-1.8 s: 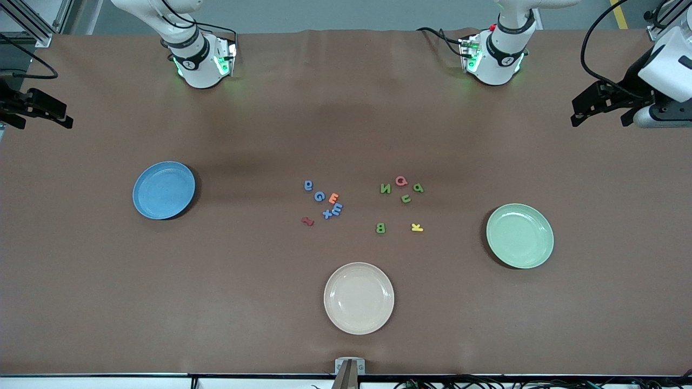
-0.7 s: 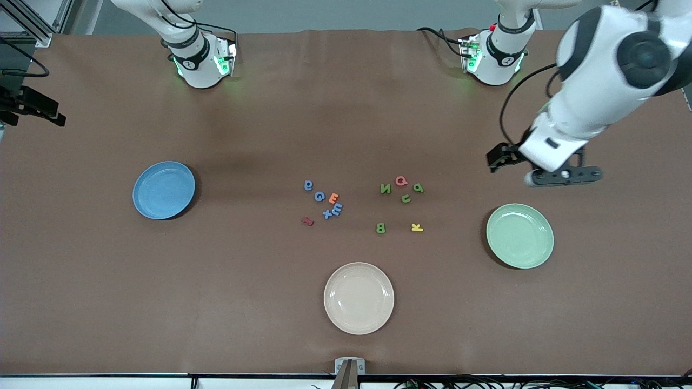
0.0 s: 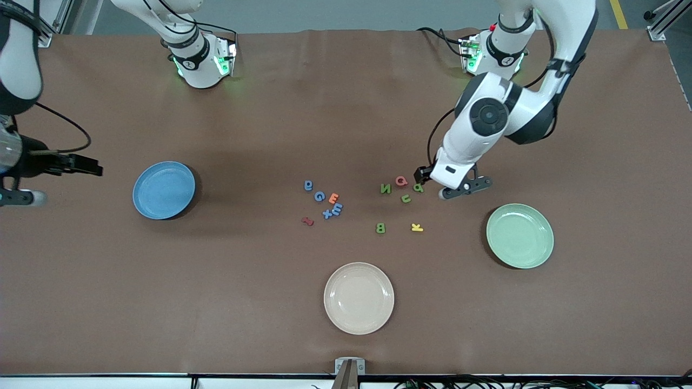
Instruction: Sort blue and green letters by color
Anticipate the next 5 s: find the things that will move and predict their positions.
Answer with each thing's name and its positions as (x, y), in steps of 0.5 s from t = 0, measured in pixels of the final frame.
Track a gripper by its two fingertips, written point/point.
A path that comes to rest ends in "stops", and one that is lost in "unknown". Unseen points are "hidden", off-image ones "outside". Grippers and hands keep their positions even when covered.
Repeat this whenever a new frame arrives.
robot's left gripper: (422, 182)/(447, 175) (411, 190)/(430, 182) (410, 192)/(427, 184) (411, 191)/(426, 184) (414, 191)/(421, 188) (424, 200)/(431, 196) (468, 214)/(476, 211) (512, 222)/(520, 219) (528, 231)/(536, 229) (524, 233)/(531, 231) (520, 237)/(535, 233)
robot's right gripper: (62, 171)/(99, 171) (118, 185)/(150, 189) (164, 186)/(196, 189) (226, 183)/(258, 181) (266, 184)/(296, 183) (282, 191)/(310, 189) (286, 194)/(312, 192) (292, 188)/(318, 187) (299, 187)/(317, 186) (303, 187)/(311, 187) (275, 182)/(284, 181)

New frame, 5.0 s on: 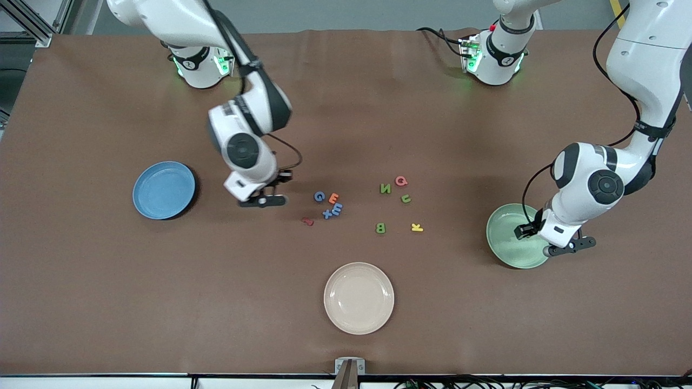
robot's left gripper: (519, 238)/(536, 233) (496, 238)/(525, 234) (456, 228)/(481, 221) (413, 209)/(435, 202) (398, 199)/(417, 191) (399, 199)/(414, 191) (400, 201)/(414, 194) (404, 200)/(411, 197) (413, 210)/(420, 206) (461, 223)/(469, 220) (507, 232)/(515, 230)
robot's right gripper: (270, 182)/(278, 181) (180, 192)/(189, 191) (141, 196)/(150, 193) (135, 196)/(158, 189) (116, 201)/(146, 190) (153, 188)/(186, 187) (192, 174)/(224, 183) (266, 173)/(294, 185) (293, 180)/(315, 195) (306, 184)/(324, 203) (311, 190)/(325, 206)

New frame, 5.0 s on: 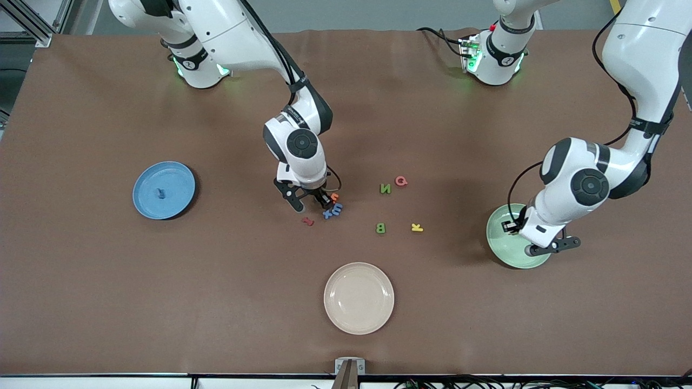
blue letter G: hidden (319, 197) (319, 197) hidden hidden hidden hidden (166, 201) (166, 201) hidden (166, 201)
robot's left gripper: (509, 232)/(517, 230) (526, 232)/(535, 231) (525, 232)/(534, 231) (525, 232)/(534, 231) (526, 232)/(534, 231) (526, 232)/(534, 231) (525, 232)/(533, 231) (524, 232)/(533, 231) (523, 232)/(532, 231) (518, 232)/(537, 231) (509, 236)/(538, 234)
robot's right gripper: (311, 190)/(325, 206) (315, 189)/(326, 201) (319, 192)/(325, 199) (305, 188)/(312, 195) (246, 191)/(256, 196) (184, 186)/(195, 189) (149, 192)/(160, 193) (144, 191)/(159, 191) (143, 189)/(172, 190) (179, 189)/(207, 194) (253, 183)/(279, 193)

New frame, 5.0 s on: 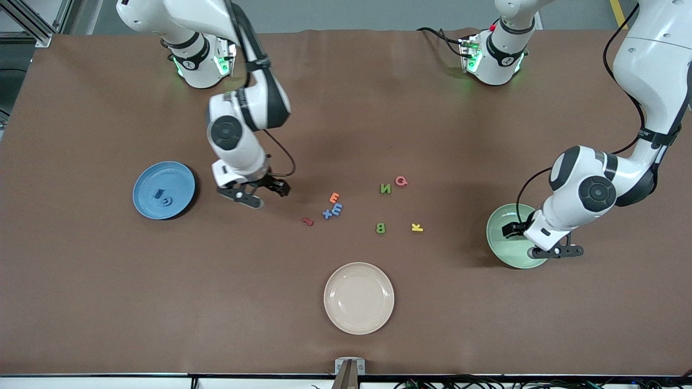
robot's left gripper: (507, 236)/(537, 234) (476, 232)/(505, 229) (426, 220)/(455, 218) (391, 222)/(416, 219) (379, 227)/(396, 224) (376, 229)/(391, 226) (375, 230)/(390, 227) (374, 230)/(389, 227) (374, 230)/(386, 227) (381, 236)/(389, 235) (408, 242)/(417, 240)
robot's right gripper: (258, 183)/(283, 194) (306, 190)/(328, 206) (314, 201)/(333, 218) (318, 207)/(332, 221) (321, 211)/(329, 219) (321, 211)/(327, 216) (287, 210)/(293, 214) (218, 204)/(226, 207) (171, 197)/(179, 198) (145, 193)/(154, 193) (145, 191)/(153, 190)

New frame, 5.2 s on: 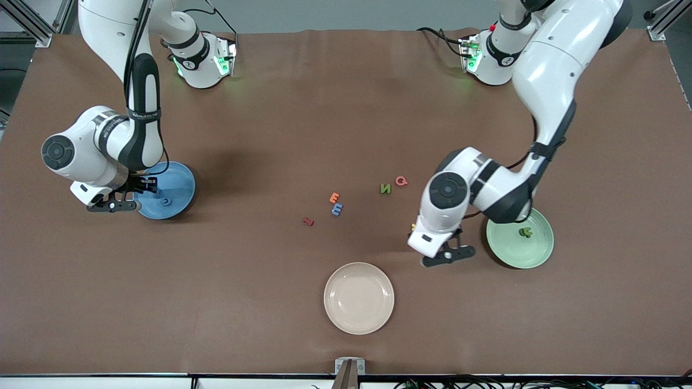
blue letter p: (160, 193) (177, 191) hidden hidden (177, 191) stops
robot's left gripper: (427, 244)/(436, 242) (497, 243)/(507, 242) (529, 238)/(538, 238) (526, 233)/(535, 234) (526, 232)/(535, 233) (526, 232)/(535, 233) (524, 232)/(533, 233) (524, 232)/(533, 233) (525, 232)/(534, 233) (521, 231)/(537, 233) (515, 233)/(545, 236)
robot's right gripper: (143, 190)/(155, 190) (134, 190)/(163, 189) (165, 191)/(194, 193) (228, 186)/(256, 192) (293, 182)/(320, 190) (315, 196)/(341, 206) (323, 203)/(346, 211) (328, 204)/(348, 211) (334, 208)/(344, 211) (333, 210)/(340, 213) (305, 215)/(312, 217)

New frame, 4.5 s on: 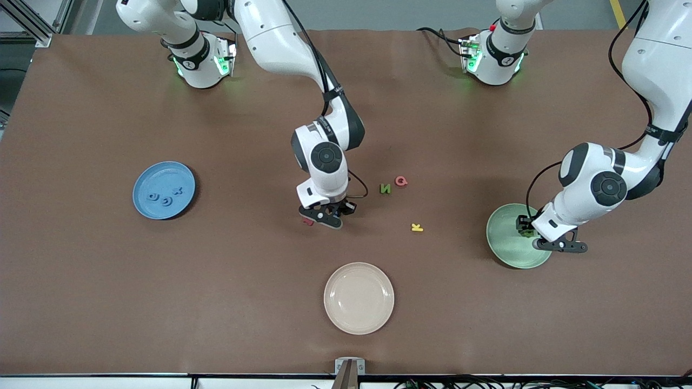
robot's left gripper: (520, 231)/(538, 233) (514, 233)/(544, 237) (488, 228)/(520, 234) (439, 212)/(469, 220) (394, 195)/(423, 198) (377, 189)/(400, 189) (377, 191)/(395, 190) (377, 191)/(392, 190) (379, 191)/(388, 191) (387, 201)/(397, 200) (417, 221)/(428, 220)
robot's right gripper: (332, 210)/(339, 213) (300, 215)/(307, 217) (223, 211)/(231, 211) (162, 193)/(170, 191) (149, 183)/(161, 181) (138, 184)/(167, 179) (131, 193)/(162, 188) (102, 203)/(135, 198) (89, 209)/(123, 207) (78, 185)/(117, 185) (53, 160)/(95, 160)

